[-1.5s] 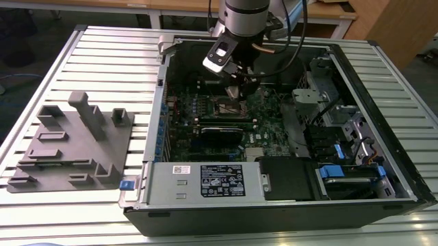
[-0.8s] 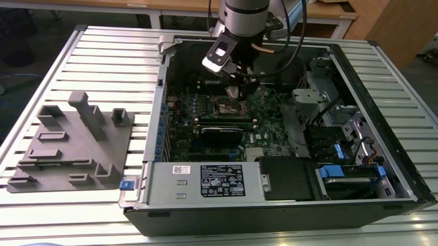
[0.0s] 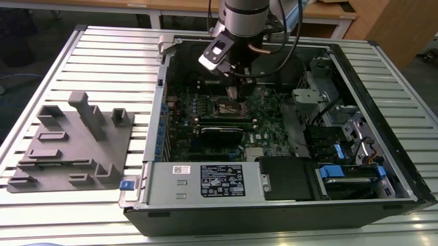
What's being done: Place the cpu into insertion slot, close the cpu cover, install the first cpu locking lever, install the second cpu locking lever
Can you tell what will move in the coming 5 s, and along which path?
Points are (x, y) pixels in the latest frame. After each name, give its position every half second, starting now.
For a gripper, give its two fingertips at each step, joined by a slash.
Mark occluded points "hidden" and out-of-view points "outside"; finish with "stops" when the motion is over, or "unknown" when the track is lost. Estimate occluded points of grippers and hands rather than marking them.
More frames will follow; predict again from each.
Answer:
cpu chip: (235, 92) (236, 93) (236, 93) (236, 93) (236, 94) (235, 94) (235, 96) (233, 97) (232, 99) stops
gripper: (240, 106)/(236, 93) (240, 107)/(237, 94) (239, 107)/(237, 94) (238, 106)/(237, 93) (238, 105)/(236, 92) (238, 106)/(236, 94) (237, 108)/(235, 95) (235, 109)/(234, 96) (233, 110)/(232, 98) stops

